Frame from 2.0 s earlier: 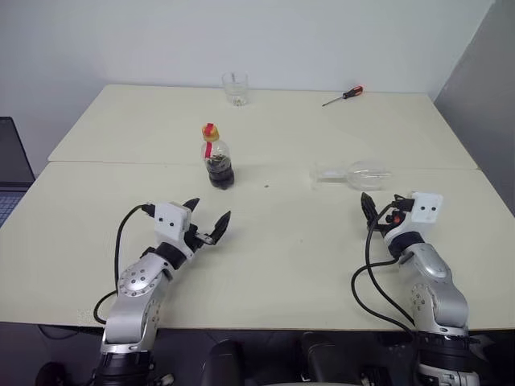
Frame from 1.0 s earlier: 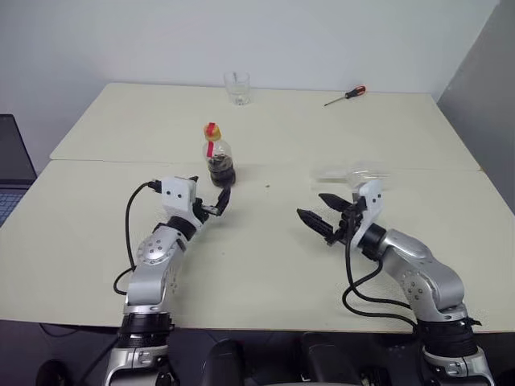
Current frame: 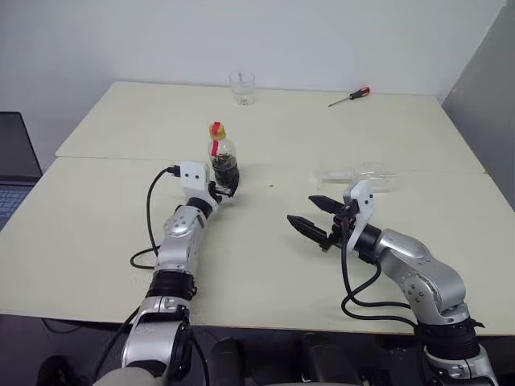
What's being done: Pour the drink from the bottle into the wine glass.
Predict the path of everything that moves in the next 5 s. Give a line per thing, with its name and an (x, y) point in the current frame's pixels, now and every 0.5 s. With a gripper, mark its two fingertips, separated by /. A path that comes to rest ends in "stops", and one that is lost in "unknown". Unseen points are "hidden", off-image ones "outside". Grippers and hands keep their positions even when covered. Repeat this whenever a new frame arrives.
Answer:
plastic bottle of dark drink: (223, 159) (224, 158) (228, 158) (224, 180) (255, 188) (268, 195) (281, 208) (290, 208) stops
yellow bottle cap with red tape: (216, 129) (217, 129) (221, 129) (218, 153) (254, 162) (268, 161) (285, 173) (296, 174) (301, 176) (302, 177) (299, 181)
left gripper: (206, 164)/(238, 173) (212, 159)/(245, 166) (220, 152)/(244, 154) (217, 170)/(239, 175) (252, 179)/(267, 190) (276, 188)/(285, 199) (296, 203)/(300, 215) (305, 206)/(308, 217) (308, 208)/(311, 220) stops
right gripper: (287, 216)/(308, 197) (288, 220)/(310, 202) (290, 220)/(311, 202) (281, 170)/(307, 146) (263, 184)/(289, 159) (287, 185)/(311, 157) (292, 179)/(319, 152) (284, 183)/(311, 159) (286, 182)/(305, 166) (288, 182)/(304, 168) (288, 189)/(297, 171)

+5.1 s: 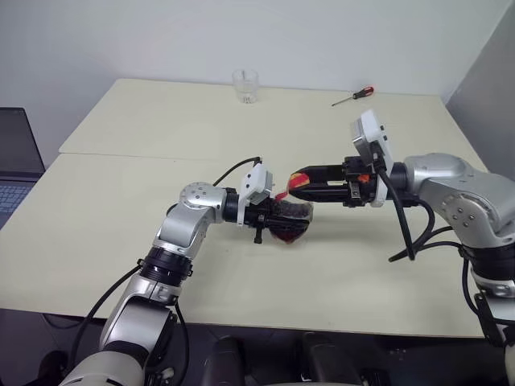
plastic bottle of dark drink: (292, 212) (293, 210) (296, 208) (297, 206) (297, 206) (295, 203) (294, 209) (295, 209) (298, 201) (300, 203) (301, 204)
yellow bottle cap with red tape: (299, 182) (299, 180) (302, 178) (304, 175) (304, 175) (303, 174) (302, 181) (303, 181) (304, 170) (306, 173) (308, 174)
left gripper: (307, 211)/(309, 224) (308, 209)/(310, 220) (310, 206)/(313, 217) (311, 205)/(314, 216) (311, 204)/(314, 216) (309, 202)/(312, 214) (308, 207)/(310, 219) (308, 207)/(311, 219) (310, 199)/(313, 211) (313, 202)/(316, 213) (314, 203)/(317, 214)
right gripper: (288, 191)/(295, 172) (287, 180)/(303, 160) (286, 168)/(313, 146) (285, 170)/(313, 152) (290, 175)/(308, 164) (292, 179)/(301, 165) (295, 190)/(295, 173) (301, 179)/(306, 155) (307, 150)/(328, 117) (292, 166)/(326, 149) (293, 169)/(320, 159)

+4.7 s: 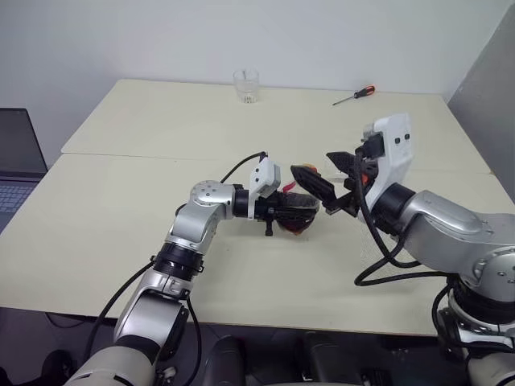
plastic bottle of dark drink: (300, 203) (302, 205) (300, 208) (298, 215) (304, 211) (311, 202) (313, 200) (315, 200) (315, 199) (315, 194) (312, 195)
yellow bottle cap with red tape: (307, 173) (309, 174) (309, 180) (307, 189) (314, 183) (321, 172) (321, 170) (325, 170) (324, 169) (323, 162) (323, 163)
left gripper: (313, 202)/(316, 213) (314, 203)/(317, 214) (313, 206)/(315, 218) (310, 212)/(312, 224) (317, 209)/(319, 221) (325, 202)/(328, 212) (327, 199)/(330, 210) (330, 199)/(333, 210) (329, 197)/(332, 208) (328, 190)/(332, 201) (327, 192)/(330, 203)
right gripper: (291, 166)/(326, 154) (295, 171)/(317, 162) (298, 184)/(306, 170) (302, 197)/(299, 180) (308, 212)/(295, 180) (311, 165)/(324, 131) (309, 142)/(347, 121) (303, 154)/(344, 140) (302, 151)/(342, 139) (299, 147)/(340, 138) (311, 167)/(348, 154)

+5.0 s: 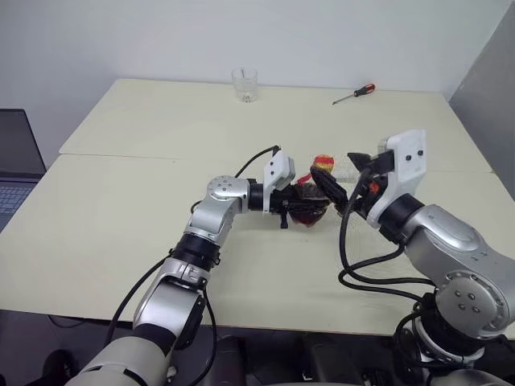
plastic bottle of dark drink: (312, 195) (308, 195) (308, 194) (308, 194) (309, 192) (310, 191) (310, 192) (306, 191) (306, 192) (306, 192) (261, 168)
yellow bottle cap with red tape: (323, 163) (319, 162) (319, 162) (319, 161) (319, 159) (322, 158) (324, 161) (381, 127) (433, 229) (432, 234) hidden
left gripper: (327, 192)/(330, 203) (322, 191)/(325, 202) (322, 191)/(325, 202) (322, 191)/(325, 202) (323, 189)/(326, 199) (323, 188)/(327, 199) (324, 191)/(327, 202) (319, 190)/(323, 200) (319, 191)/(323, 201) (319, 191)/(323, 201) (262, 159)/(277, 169)
right gripper: (311, 167)/(348, 154) (327, 189)/(360, 175) (308, 168)/(344, 155) (295, 150)/(331, 138) (297, 146)/(333, 137) (301, 146)/(321, 140) (306, 153)/(320, 146) (362, 120)/(377, 115) (426, 210)/(439, 211) (417, 201)/(453, 204) (307, 179)/(335, 154)

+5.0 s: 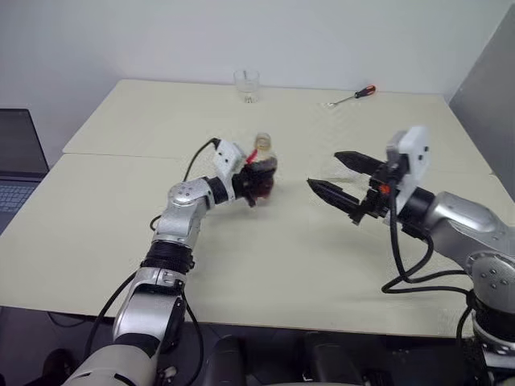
plastic bottle of dark drink: (261, 168) (198, 158) (171, 155) (167, 159) stops
clear wine glass: (363, 176) (366, 177) (366, 177) (363, 177) (361, 177) (358, 176) (356, 175) (356, 175) (324, 160) (293, 146) (275, 143)
left gripper: (262, 159)/(277, 169) (191, 152)/(211, 156) (161, 152)/(187, 155) (160, 156)/(191, 160) (167, 188)/(199, 194) (226, 201)/(250, 219) (259, 195)/(278, 222) (256, 191)/(273, 219) (240, 195)/(259, 221) (224, 200)/(246, 222) (211, 201)/(236, 221)
right gripper: (307, 179)/(335, 154) (264, 191)/(287, 160) (246, 197)/(268, 163) (246, 198)/(267, 164) (274, 193)/(295, 171) (314, 180)/(327, 174) (332, 169)/(339, 167) (334, 162)/(340, 159) (309, 159)/(316, 157) (284, 155)/(292, 154) (271, 157)/(280, 157)

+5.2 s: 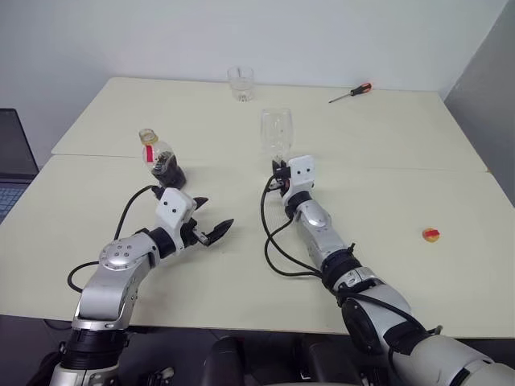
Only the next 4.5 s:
clear wine glass: (277, 149) (270, 164) (273, 174) (261, 175) (241, 178) (246, 177) (260, 177) stops
left gripper: (208, 199)/(234, 219) (208, 194)/(234, 214) (211, 191)/(236, 212) (212, 193)/(237, 213) (205, 195)/(229, 216) (208, 191)/(232, 213) (210, 193)/(233, 216) (211, 196)/(234, 218) (186, 206)/(213, 222) (152, 183)/(184, 190)
right gripper: (274, 161)/(282, 161) (265, 176)/(274, 176) (268, 185)/(277, 183) (257, 189)/(265, 187) (239, 192)/(247, 190) (242, 191)/(250, 188) (254, 191)/(262, 188) (253, 211)/(266, 198) (295, 224)/(307, 199) (302, 152)/(312, 115)

